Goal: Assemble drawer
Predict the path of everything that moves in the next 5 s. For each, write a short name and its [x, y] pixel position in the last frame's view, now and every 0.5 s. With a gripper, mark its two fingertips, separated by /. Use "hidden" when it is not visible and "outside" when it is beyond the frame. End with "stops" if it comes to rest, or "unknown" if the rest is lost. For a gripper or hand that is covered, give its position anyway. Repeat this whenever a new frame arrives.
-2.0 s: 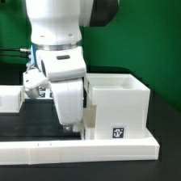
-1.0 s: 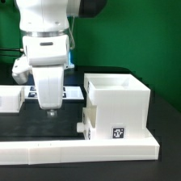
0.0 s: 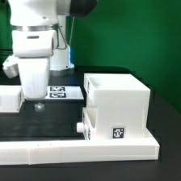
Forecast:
white drawer with knob: [6, 99] [6, 99] [6, 99] [6, 99] [6, 99] [6, 99] [6, 99] [6, 99] [7, 99] [9, 99] [13, 96]
gripper: [43, 110]/[44, 97] [11, 92]/[31, 84] [8, 88]/[33, 82] [5, 88]/[34, 86] [7, 90]/[34, 90] [8, 90]/[35, 90] [10, 99]/[36, 99] [10, 101]/[36, 100] [18, 101]/[29, 101] [22, 101]/[24, 101] [26, 99]/[28, 99]

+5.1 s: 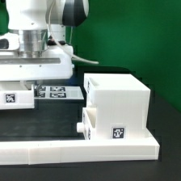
white drawer with knob: [14, 95] [17, 92] [22, 93] [28, 95] [31, 97] [31, 102] [38, 105] [45, 109] [52, 110] [59, 111] [64, 112]
gripper: [29, 97]/[31, 97] [33, 90]/[35, 90] [34, 92]/[35, 92] [32, 92]/[33, 91] [26, 91]/[26, 91] [24, 97]/[24, 97] [26, 100]/[26, 99] [40, 105]/[40, 104] [41, 105]/[41, 104] [49, 106]/[49, 105] [54, 106]/[54, 105]

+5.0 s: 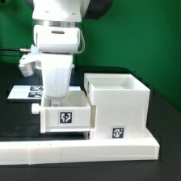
white drawer with knob: [64, 112] [64, 111] [65, 109] [65, 109] [66, 110] [69, 110] [71, 109] [73, 109] [75, 109] stops
gripper: [54, 106]/[54, 105] [54, 106]/[54, 105] [55, 104]/[55, 103] [56, 103]/[56, 103] [57, 104]/[57, 104] [59, 104]/[59, 103] [59, 104]/[59, 103] [62, 104]/[62, 103] [64, 104]/[64, 103] [63, 103]/[63, 102] [63, 102]/[63, 98]

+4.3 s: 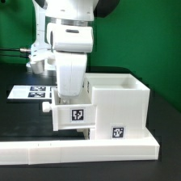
white drawer with knob: [75, 109] [75, 109] [75, 109] [76, 109] [76, 109] [76, 109] [76, 109] [77, 109] [86, 108] [99, 108] [107, 108]
gripper: [63, 104]/[63, 103] [64, 104]/[63, 102] [62, 95]/[61, 86] [27, 90]/[27, 79] [17, 96]/[17, 83] [14, 107]/[16, 92] [33, 107]/[35, 92] [34, 108]/[36, 93] [46, 108]/[42, 94] [65, 112]/[62, 98] [65, 112]/[63, 97]

